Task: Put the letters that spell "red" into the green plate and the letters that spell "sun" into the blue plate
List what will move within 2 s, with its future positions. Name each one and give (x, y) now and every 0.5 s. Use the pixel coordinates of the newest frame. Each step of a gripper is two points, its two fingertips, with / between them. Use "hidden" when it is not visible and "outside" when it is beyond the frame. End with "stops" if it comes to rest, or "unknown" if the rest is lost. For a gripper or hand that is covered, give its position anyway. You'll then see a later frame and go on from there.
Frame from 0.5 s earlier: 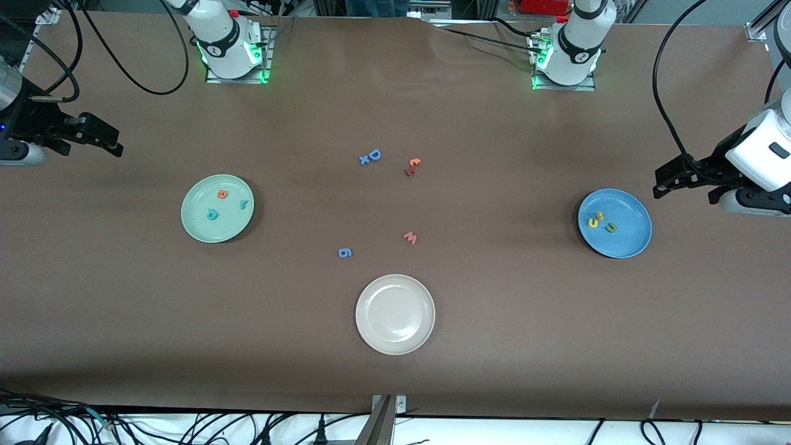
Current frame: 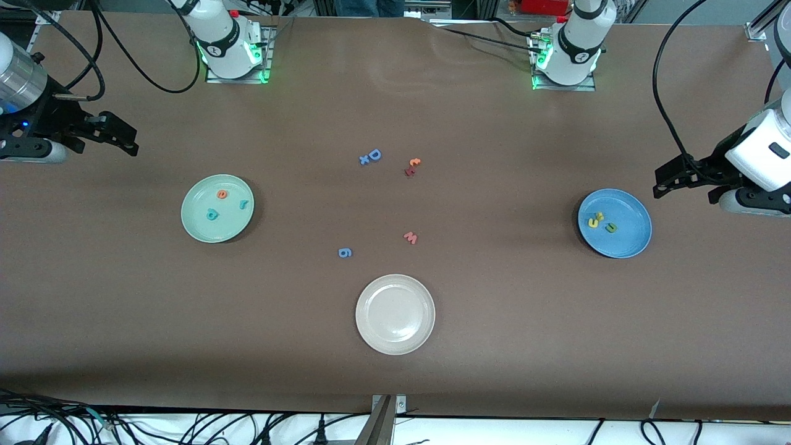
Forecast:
robot's left gripper: (656, 193)/(706, 198) (657, 193)/(707, 198) (662, 185)/(714, 191) (656, 145)/(710, 148) (658, 146)/(710, 147)

